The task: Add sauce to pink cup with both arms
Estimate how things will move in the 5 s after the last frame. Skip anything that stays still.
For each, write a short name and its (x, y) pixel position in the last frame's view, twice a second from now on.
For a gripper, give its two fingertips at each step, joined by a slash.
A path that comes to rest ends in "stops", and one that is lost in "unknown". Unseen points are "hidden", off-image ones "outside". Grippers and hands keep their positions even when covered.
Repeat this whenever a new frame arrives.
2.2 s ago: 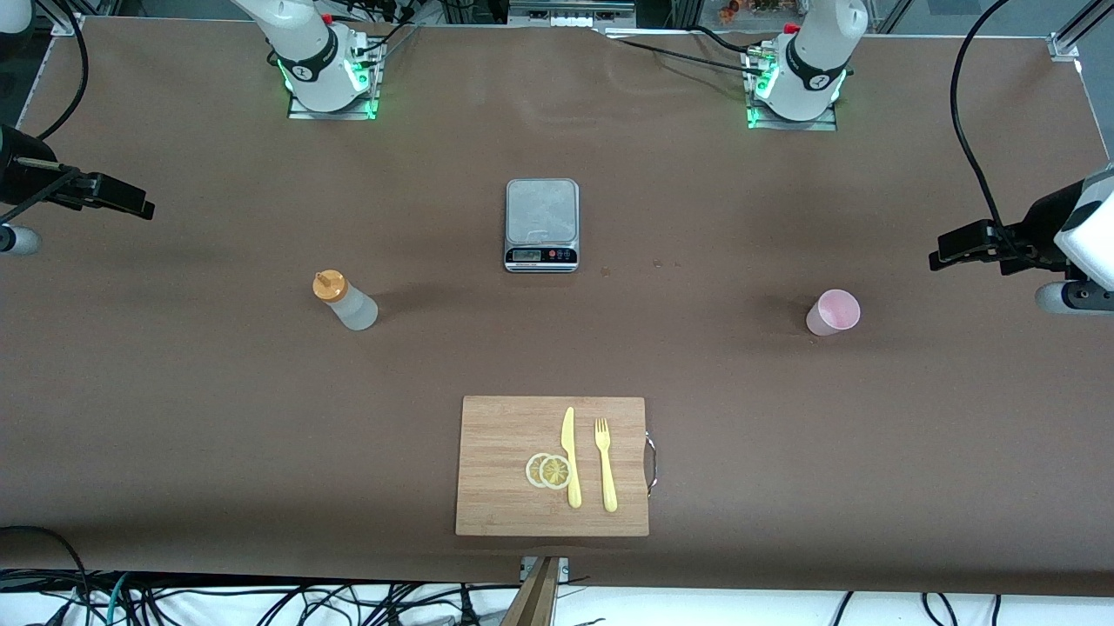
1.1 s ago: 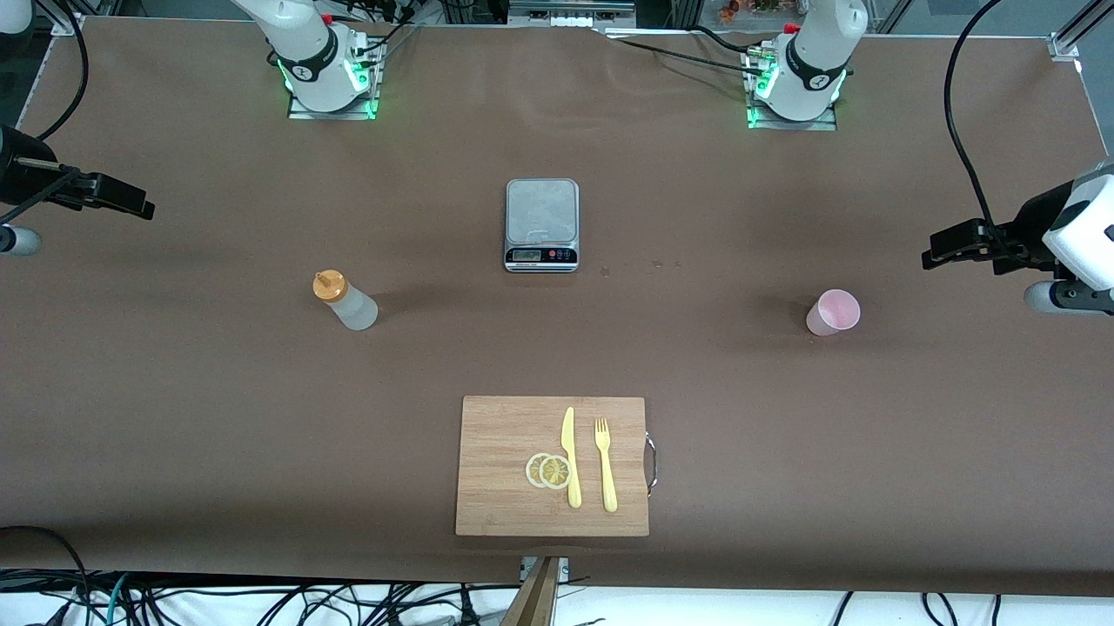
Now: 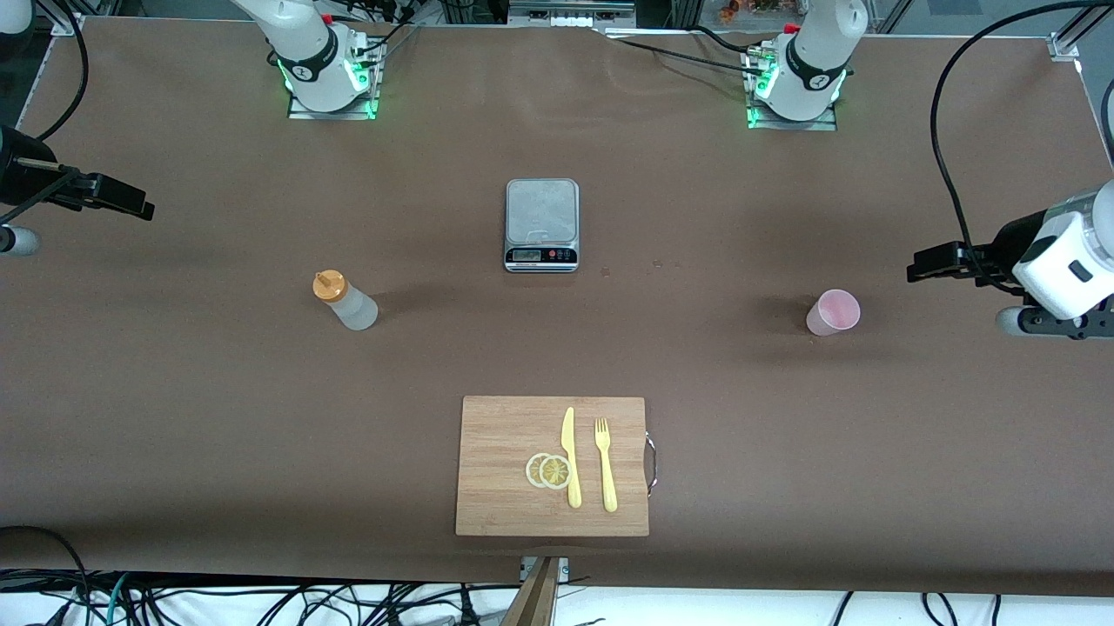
pink cup: (832, 313) (832, 313) (832, 313) (832, 313) (830, 313) (802, 318) (770, 320) (660, 274) (574, 234) (546, 212) (546, 209)
robot's left gripper: (911, 274)/(974, 278) (884, 322)/(940, 325) (864, 327)/(911, 334) (843, 312)/(885, 318) (842, 311)/(866, 315) (853, 313)/(854, 313) (789, 320)/(790, 320) (660, 266)/(662, 266) (581, 218)/(583, 218) (564, 202)/(566, 202) (553, 199)/(572, 198)

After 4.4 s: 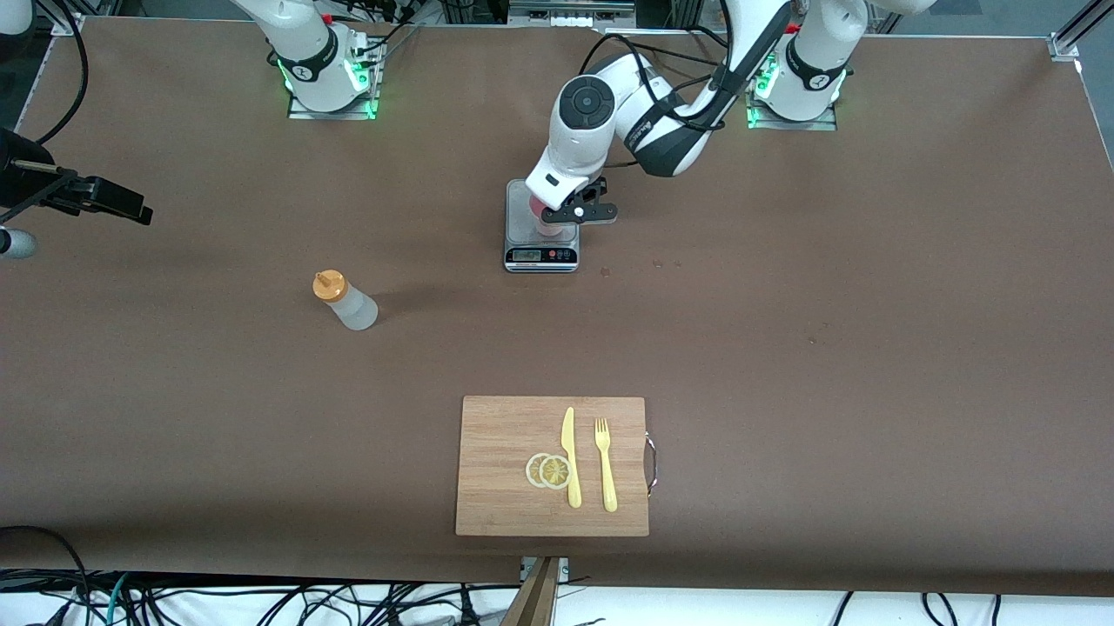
sauce bottle with orange cap: (346, 301) (346, 301) (346, 301) (346, 301) (346, 301) (346, 301) (346, 301) (346, 301) (348, 300) (350, 299) (370, 285)
robot's left gripper: (565, 203)/(567, 203) (555, 198)/(569, 197) (541, 209)/(588, 206) (627, 235)/(685, 225) (830, 238)/(897, 236) (918, 242)/(984, 240) (914, 243)/(980, 241) (907, 244)/(973, 242) stops
robot's right gripper: (81, 209)/(146, 218) (87, 213)/(151, 221) (147, 273)/(194, 252) (208, 314)/(226, 271) (271, 314)/(275, 266) (300, 328)/(304, 282) (338, 321)/(338, 276) (353, 316)/(350, 273) (356, 309)/(355, 285) (358, 306)/(355, 288) (376, 298)/(371, 281)

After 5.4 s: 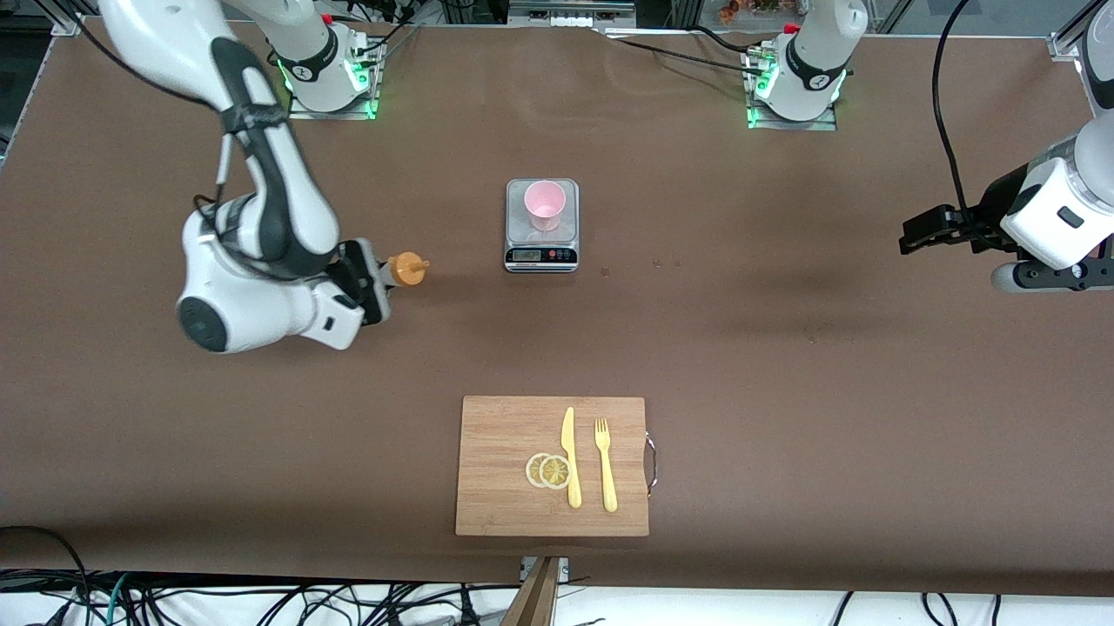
sauce bottle with orange cap: (388, 273) (423, 245) (442, 218) (458, 205) (464, 203) (468, 202) (467, 203) (460, 216) (437, 245) (383, 281) (333, 285)
robot's right gripper: (392, 284)/(387, 266) (425, 258)/(422, 240) (451, 230)/(451, 212) (460, 214)/(460, 197) (466, 215)/(466, 198) (467, 213)/(467, 196) (468, 215)/(468, 197) (465, 228)/(465, 210) (454, 257)/(453, 239) (379, 302)/(377, 283) (340, 289)/(337, 271)

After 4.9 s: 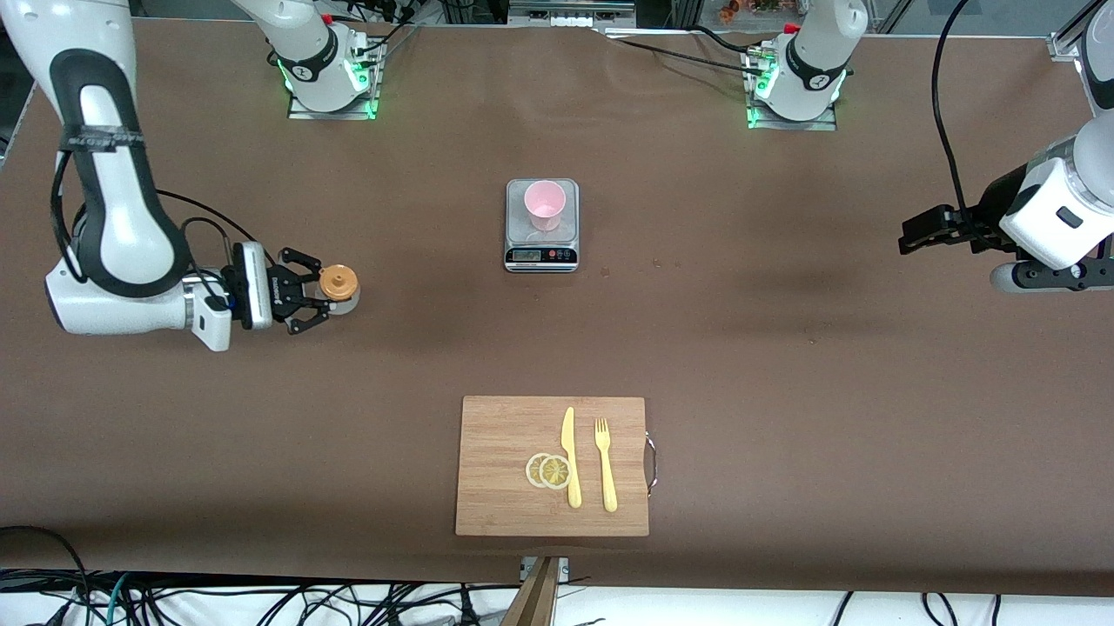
sauce bottle with orange cap: (339, 289) (317, 274) (312, 272) stops
robot's right gripper: (350, 298)/(347, 279) (324, 278)/(322, 261) (322, 279)/(320, 263) (321, 287)/(319, 256) (288, 300)/(282, 254) (236, 295)/(233, 245) (207, 299)/(229, 250) (174, 278)/(229, 259) (85, 212)/(153, 211) (70, 209)/(137, 220) (68, 220)/(133, 230)

